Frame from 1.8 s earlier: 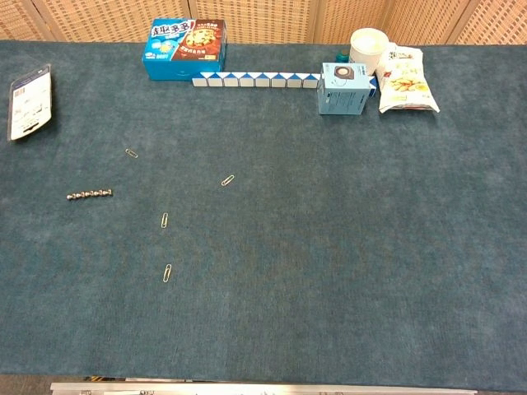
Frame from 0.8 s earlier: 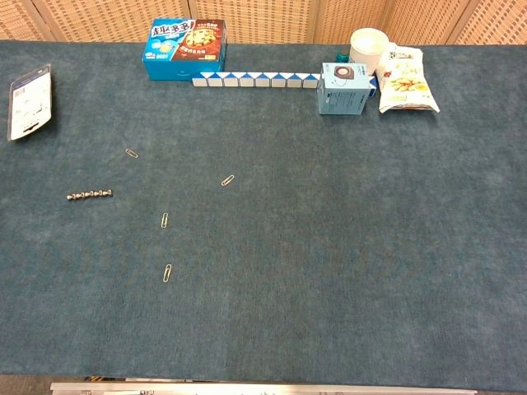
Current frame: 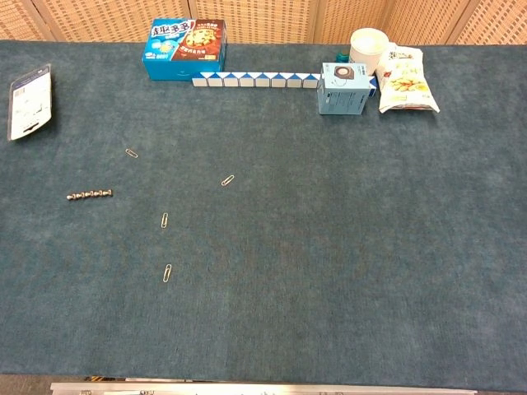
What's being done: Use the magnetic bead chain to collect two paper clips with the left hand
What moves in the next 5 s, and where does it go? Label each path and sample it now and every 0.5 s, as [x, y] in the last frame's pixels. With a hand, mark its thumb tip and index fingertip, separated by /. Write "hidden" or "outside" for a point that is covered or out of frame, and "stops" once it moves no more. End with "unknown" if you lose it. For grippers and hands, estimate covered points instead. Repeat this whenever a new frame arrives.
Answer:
left robot hand: outside outside outside [3, 221]/[16, 175] [26, 216]/[39, 175] [42, 212]/[51, 179] [57, 206]/[62, 180] [64, 201]/[65, 179] [69, 200]/[66, 180] [74, 201]/[68, 183] [78, 203]/[72, 186]

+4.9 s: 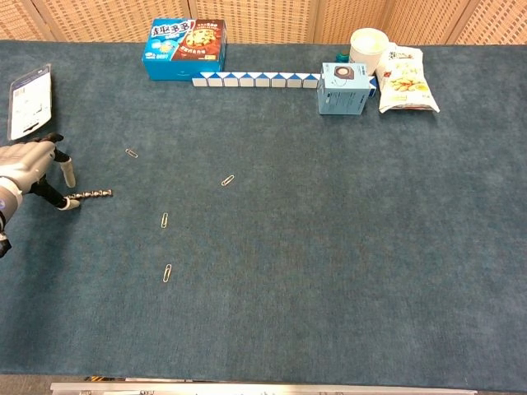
silver magnetic bead chain: [90, 194] [90, 194] [90, 194] [90, 192] [91, 192] [92, 191] [91, 186] [88, 183] [93, 179] [109, 183] [133, 196]
left robot hand: [78, 202]/[72, 185] [79, 205]/[72, 189] [80, 205]/[74, 191] [78, 197]/[74, 190] [79, 197]/[76, 191] [79, 197]/[75, 190] [78, 191]/[73, 186] [75, 184]/[69, 178] [80, 179]/[74, 173] [96, 183]/[90, 176] [120, 196]/[115, 189]

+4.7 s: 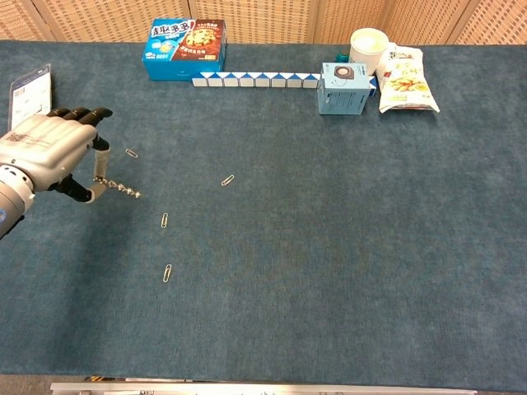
silver magnetic bead chain: [118, 187] [143, 203] [149, 209] [152, 214] [152, 216] [148, 220] [139, 240] [146, 257] [148, 266] [143, 253] [106, 215]
metal paper clip: [165, 221] [165, 221] [165, 221] [165, 221] [165, 221] [162, 223] [156, 241] [162, 258] [163, 267] [159, 254] [123, 217]
metal paper clip: [167, 273] [167, 273] [167, 273] [167, 273] [167, 273] [167, 273] [167, 273] [167, 273] [168, 272] [164, 260] [129, 221]
left robot hand: [105, 186]/[99, 179] [130, 203]/[126, 196] [138, 209]/[134, 202] [141, 214]/[137, 206] [141, 217]/[137, 209] [136, 222]/[131, 214] [127, 242]/[123, 236] [133, 259]/[129, 252] [136, 269]/[132, 262] [131, 257]/[127, 249] [95, 219]/[89, 212]

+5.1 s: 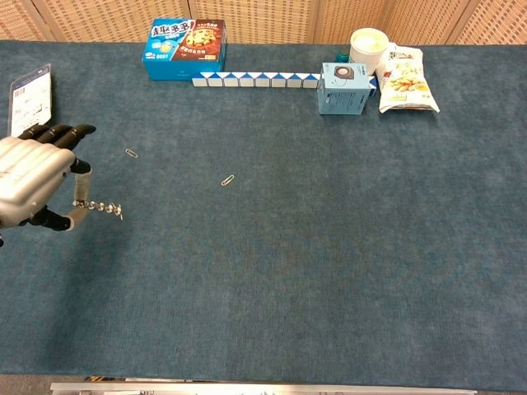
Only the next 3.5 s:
silver magnetic bead chain: [97, 207] [88, 199] [84, 197] [81, 206] [65, 219] [62, 222] stops
metal paper clip: [114, 208] [105, 202] [102, 202] [95, 216] [87, 220] stops
metal paper clip: [120, 212] [109, 204] [105, 204] [97, 218] [86, 226] stops
left robot hand: [86, 210]/[80, 203] [77, 202]/[71, 196] [74, 199]/[68, 192] [64, 196]/[66, 183] [35, 189]/[40, 169] outside outside outside

